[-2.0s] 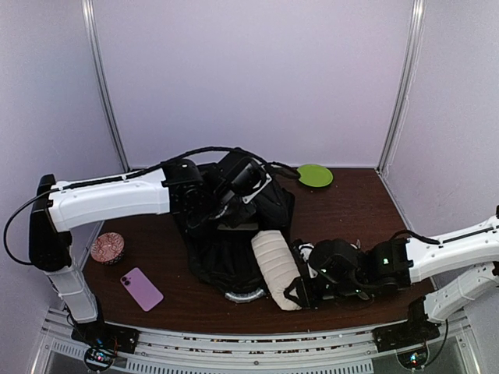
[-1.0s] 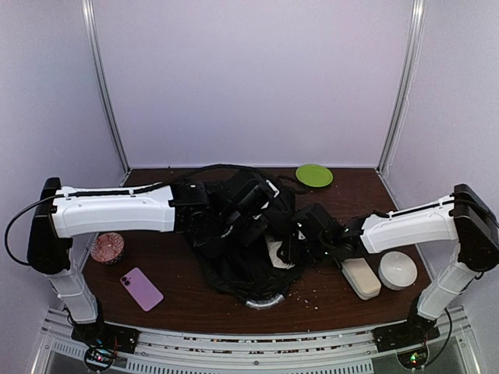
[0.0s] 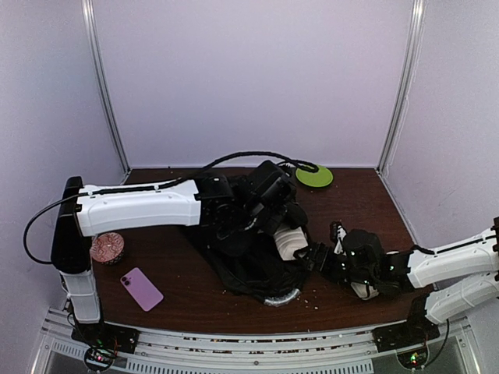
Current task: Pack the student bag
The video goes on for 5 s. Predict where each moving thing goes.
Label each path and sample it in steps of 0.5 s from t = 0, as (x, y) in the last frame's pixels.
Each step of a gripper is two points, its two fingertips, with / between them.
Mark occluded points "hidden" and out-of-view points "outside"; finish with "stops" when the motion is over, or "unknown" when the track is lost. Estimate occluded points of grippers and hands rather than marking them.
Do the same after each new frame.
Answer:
black backpack: (246, 240) (246, 240) (246, 240) (246, 240) (248, 239) (249, 234) (246, 228) (243, 225) (243, 228) (245, 231) (232, 229)
cream quilted pencil pouch: (285, 232) (284, 232) (282, 237) (283, 238) (286, 235) (283, 225) (278, 219) hidden (267, 212) (271, 215) (256, 210)
left gripper: (281, 224)/(283, 221) (281, 223)/(283, 220) (281, 223)/(283, 220) (281, 223)/(283, 220) (281, 223)/(283, 220) (284, 219)/(286, 216) (284, 219)/(285, 216) (283, 221)/(285, 218) (281, 221)/(283, 218) (284, 218)/(286, 215) (271, 209)/(272, 206)
right gripper: (294, 255)/(299, 245) (291, 239)/(302, 229) (285, 246)/(299, 230) (282, 252)/(299, 234) (292, 251)/(304, 238) (292, 237)/(301, 226) (284, 225)/(292, 215) (282, 218)/(288, 209) (281, 220)/(286, 210) (284, 222)/(289, 212) (294, 226)/(299, 219)

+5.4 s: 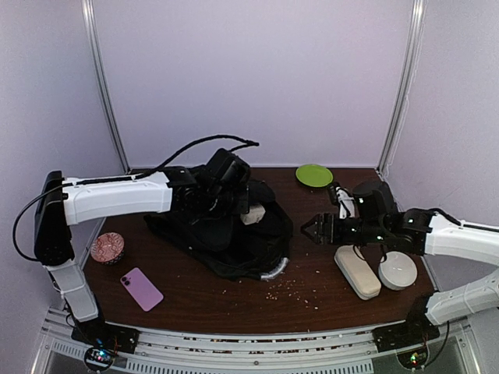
cream quilted pencil pouch: (245, 206) (241, 210) hidden hidden hidden hidden hidden hidden (239, 218) hidden (242, 221)
beige glasses case: (358, 272) (358, 272) (356, 273) (343, 280) (341, 281) (339, 282) (330, 273) (318, 272) (277, 266) (239, 267) (237, 268)
left gripper: (261, 203)/(262, 199) (251, 214)/(252, 210) (260, 221)/(261, 204) (257, 226)/(259, 210) (257, 227)/(259, 212) (250, 231)/(253, 216) (236, 256)/(249, 243) (230, 254)/(239, 247) (220, 239)/(223, 236) (219, 235)/(222, 231) (224, 234)/(227, 231)
right gripper: (301, 230)/(306, 224) (351, 248)/(354, 237) (340, 257)/(349, 245) (322, 269)/(331, 254) (328, 287)/(344, 269) (330, 293)/(348, 276) (318, 283)/(339, 267) (305, 281)/(327, 264) (264, 276)/(284, 259) (227, 275)/(246, 260) (233, 270)/(250, 258)

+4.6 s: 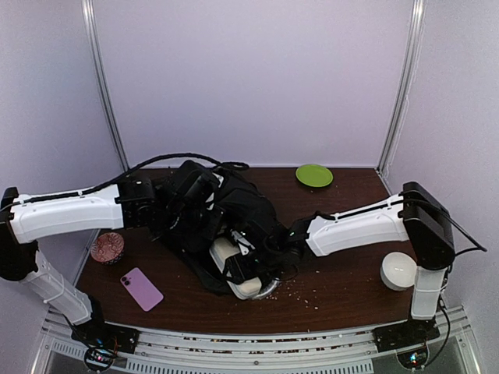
black backpack: (220, 230) (222, 231) (223, 231) stops
cream quilted pencil pouch: hidden (242, 221) (244, 221) (246, 220) (246, 220) (249, 220) (254, 220) (256, 219) (252, 217) stops
beige glasses case: (235, 268) (238, 268) (236, 266) (235, 263) (233, 256) (220, 248) (211, 240) hidden hidden (205, 232) (203, 231)
left gripper: (219, 235)/(222, 231) (225, 234)/(228, 231) (229, 231)/(231, 228) (232, 227)/(234, 224) (231, 223)/(232, 219) (232, 216)/(232, 213) (240, 212)/(241, 209) (242, 211)/(243, 208) (239, 205)/(240, 202) stops
right gripper: (223, 276)/(242, 261) (235, 270)/(251, 257) (237, 275)/(252, 264) (239, 278)/(253, 268) (238, 270)/(250, 261) (219, 258)/(231, 249) (214, 254)/(223, 245) (212, 250)/(221, 241) (219, 254)/(225, 246) (220, 254)/(225, 247) (217, 249)/(222, 243)

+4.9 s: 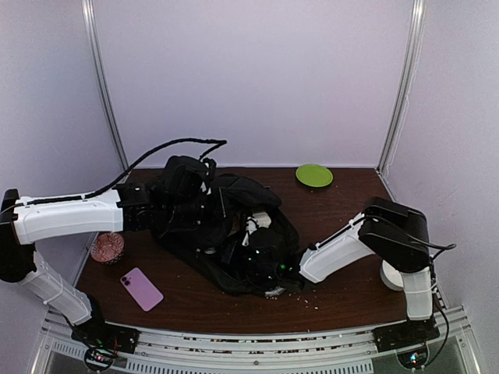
cream quilted pencil pouch: (254, 215) (254, 214) (249, 213) (241, 209) (242, 212) (244, 215) stops
left gripper: (238, 203)/(239, 199) (239, 204)/(240, 201) (236, 199)/(237, 196) (230, 193)/(230, 190) (240, 208)/(240, 205) (239, 222)/(241, 209) (194, 278)/(199, 263) (145, 301)/(160, 287) (117, 308)/(142, 286) (119, 304)/(145, 283) (126, 300)/(149, 282)
right gripper: (217, 251)/(221, 244) (217, 243)/(222, 237) (221, 256)/(225, 251) (268, 254)/(272, 250) (283, 249)/(287, 244) (298, 245)/(301, 241) (309, 254)/(312, 250) (313, 256)/(316, 252) (312, 256)/(315, 252) stops

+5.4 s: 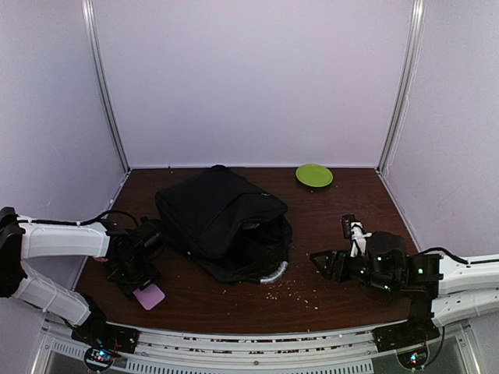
pink smartphone: (143, 288) (167, 291) (185, 291) (189, 289) (188, 283) (187, 281) (188, 281) (187, 280) (197, 283) (227, 275) (287, 238)
left gripper: (131, 297)/(151, 281) (151, 300)/(173, 285) (168, 302)/(191, 285) (172, 300)/(195, 282) (171, 295)/(195, 275) (171, 294)/(194, 273) (171, 294)/(194, 273) (168, 294)/(195, 270) (169, 279)/(193, 256) (175, 249)/(189, 232) (193, 204)/(190, 195)
right gripper: (310, 257)/(313, 253) (301, 267)/(304, 263) (264, 291)/(268, 286) (224, 294)/(229, 287) (205, 294)/(209, 288) (198, 292)/(203, 293) (194, 288)/(198, 291) (194, 288)/(196, 290) (205, 293)/(207, 296) (236, 288)/(238, 291) (297, 257)/(300, 259)

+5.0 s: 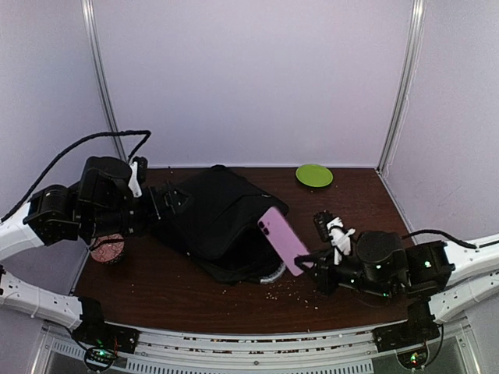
pink smartphone: (285, 241) (329, 187) (321, 203) (321, 205) (318, 207) (319, 209) (319, 209) (292, 193) (235, 161) (212, 156) (242, 189)
left gripper: (189, 204)/(187, 195) (241, 197)/(237, 191) (268, 189)/(265, 182) (297, 192)/(297, 182) (301, 196)/(306, 184) (306, 199)/(306, 192) (307, 200)/(308, 194) (279, 185)/(280, 179) (222, 155)/(223, 149) (200, 149)/(200, 144) (230, 180)/(228, 176)
right gripper: (295, 260)/(298, 263) (336, 205)/(341, 202) (337, 224)/(340, 218) (336, 227)/(339, 221) (331, 228)/(334, 222) (329, 228)/(333, 223) (328, 231)/(333, 224) (321, 226)/(331, 225) (311, 210)/(325, 226) (301, 205)/(314, 225) (290, 216)/(297, 220)

